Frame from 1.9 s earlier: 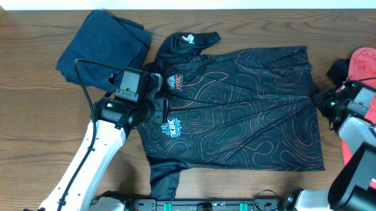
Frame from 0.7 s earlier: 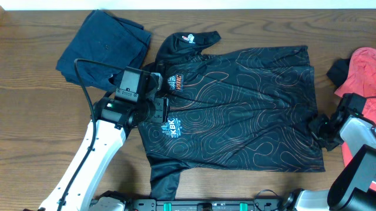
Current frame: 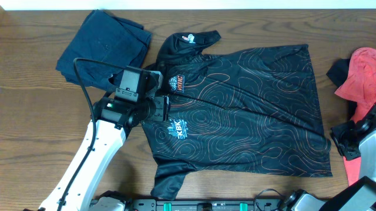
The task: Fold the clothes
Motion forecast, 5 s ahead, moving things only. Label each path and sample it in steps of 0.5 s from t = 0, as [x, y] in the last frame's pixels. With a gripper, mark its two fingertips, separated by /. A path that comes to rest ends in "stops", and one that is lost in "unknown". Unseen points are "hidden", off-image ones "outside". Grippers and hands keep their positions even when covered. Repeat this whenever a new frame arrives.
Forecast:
black patterned T-shirt: [231, 113] [231, 113] [231, 113] [228, 115] [228, 114] [229, 112] [229, 111] [228, 110] [226, 107] [224, 105] [233, 101]
robot's left gripper: [154, 104]/[169, 107] [153, 111]/[169, 113] [163, 135]/[163, 135] [151, 148]/[151, 147] [146, 147]/[151, 145] [151, 105]/[159, 104] [171, 91]/[172, 91] [167, 67]/[168, 67] [159, 67]/[168, 69] [146, 71]/[159, 73] [145, 78]/[158, 80]
robot's right gripper: [335, 138]/[340, 146] [321, 114]/[324, 119] [304, 99]/[308, 103] [300, 96]/[307, 102] [287, 87]/[290, 89] [284, 82]/[292, 88] [286, 85]/[292, 89] [284, 93]/[289, 97] [293, 77]/[298, 80] [281, 69]/[284, 71] [293, 65]/[301, 71]

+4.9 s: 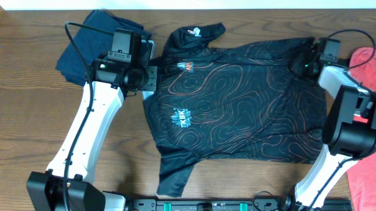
robot's left gripper: [145, 78]/[158, 79] [143, 94]/[157, 95] [148, 128]/[162, 126] [160, 126]/[161, 126] [146, 114]/[154, 112] [143, 140]/[155, 137] [155, 165]/[166, 160] [163, 171]/[163, 171] [157, 139]/[158, 139] [158, 132]/[158, 132] [157, 133]/[158, 133]
robot's right gripper: [294, 67]/[298, 70] [290, 70]/[299, 78] [281, 88]/[292, 96] [250, 107]/[263, 111] [233, 128]/[246, 129] [235, 123]/[248, 124] [234, 123]/[248, 124] [238, 121]/[252, 123] [272, 120]/[285, 129] [285, 142]/[300, 154] [302, 160]/[313, 176]

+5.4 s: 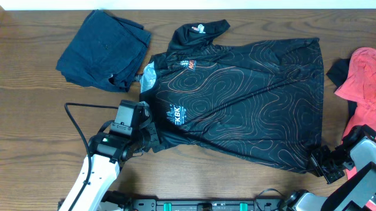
black patterned T-shirt: [237, 97] [236, 98] [235, 88] [237, 85] stops
robot's left gripper: [157, 134]/[158, 134] [156, 145]/[157, 145] [162, 122]/[163, 122] [167, 107]/[168, 107] [166, 98]/[171, 100] [156, 115]/[169, 117] [169, 120]/[170, 120] [165, 82]/[173, 83] [164, 107]/[176, 108] [172, 106]/[178, 107] [173, 93]/[174, 93]
robot's right gripper: [308, 170]/[308, 170] [319, 157]/[319, 157] [327, 136]/[327, 136] [329, 121]/[329, 121] [323, 111]/[323, 111] stops

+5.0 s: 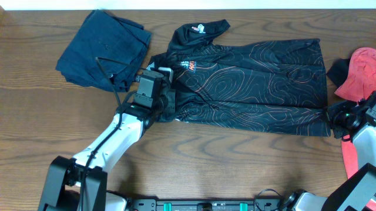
robot's left gripper: [173, 94]/[174, 94] [167, 99]/[176, 100] [171, 103]/[178, 104] [174, 99]/[174, 99] [173, 96]/[174, 97] [172, 103]/[182, 104] [172, 100]/[183, 102] [176, 99]/[187, 102] [182, 100]/[186, 101] [183, 94]/[185, 95] [179, 105]/[185, 107]

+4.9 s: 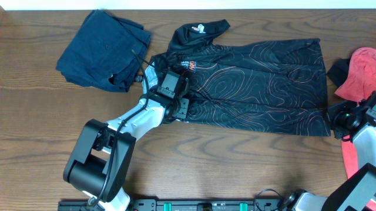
robot's left gripper: [179, 106]/[185, 107] [181, 104]/[182, 104] [183, 90]/[183, 90] [189, 69]/[190, 69] [176, 88]/[190, 94] [168, 88]/[180, 92] [172, 83]/[180, 86] [176, 87]/[177, 87] [172, 76]/[175, 78] [170, 84]/[177, 85] [172, 83]/[179, 85]

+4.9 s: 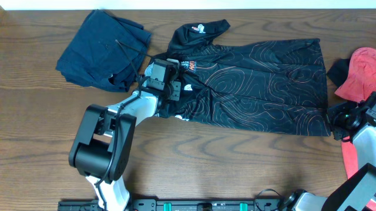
robot's left gripper: [172, 84]/[179, 85] [171, 82]/[178, 84] [174, 82]/[175, 82] [169, 76]/[170, 76] [169, 69]/[169, 69] [145, 72]/[146, 72] [142, 66]/[143, 66] [153, 63]/[171, 71] [152, 92]/[174, 98] [166, 110]/[173, 111] [153, 108]/[155, 108]
robot's right gripper: [324, 113]/[324, 115] [323, 114]/[324, 115] [323, 113]/[323, 115] [323, 113]/[323, 114] [323, 112]/[324, 114] [324, 111]/[325, 113] [325, 115]/[325, 115] [319, 117]/[319, 117] [308, 114]/[311, 118] [307, 115]/[309, 118] [306, 124]/[306, 124]

